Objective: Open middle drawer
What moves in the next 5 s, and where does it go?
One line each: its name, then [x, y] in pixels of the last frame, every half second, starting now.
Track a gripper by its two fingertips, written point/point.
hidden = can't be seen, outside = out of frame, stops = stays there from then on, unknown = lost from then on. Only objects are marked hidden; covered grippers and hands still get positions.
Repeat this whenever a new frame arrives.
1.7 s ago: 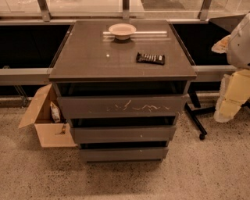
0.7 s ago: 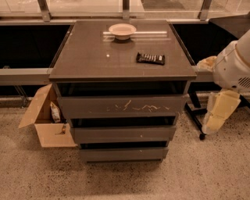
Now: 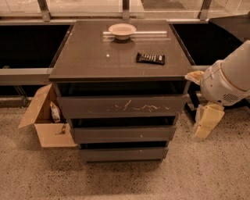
robot gripper: [186, 77]/[198, 139] [179, 95]/[195, 151] [172, 109]/[191, 161] [167, 116]/[185, 166] [158, 125]/[175, 170] [148, 134]/[164, 172] [146, 134]/[161, 171] [149, 132]/[163, 169] [152, 127]/[164, 163] [153, 122]/[164, 159] [153, 120]/[162, 156]

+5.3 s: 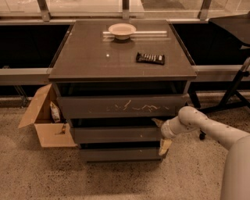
gray drawer: [123, 131] [123, 132] [123, 132] [123, 137] [123, 137] [123, 137] [123, 137] [123, 137] [123, 137] [123, 139] [123, 142]
robot gripper: [152, 119]/[161, 155] [149, 124]/[155, 149] [148, 126]/[151, 142] [148, 134]/[150, 142] [148, 135]/[150, 143] [148, 135]/[150, 143] [148, 135]/[150, 143] [147, 129]/[154, 151] [146, 123]/[159, 159] [147, 133]/[155, 158] [147, 142]/[152, 158]

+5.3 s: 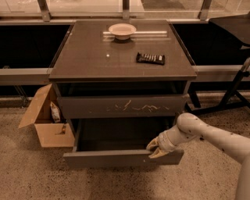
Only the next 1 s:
robot gripper: [147, 148]/[150, 157] [147, 151]/[150, 160] [147, 153]/[150, 162]

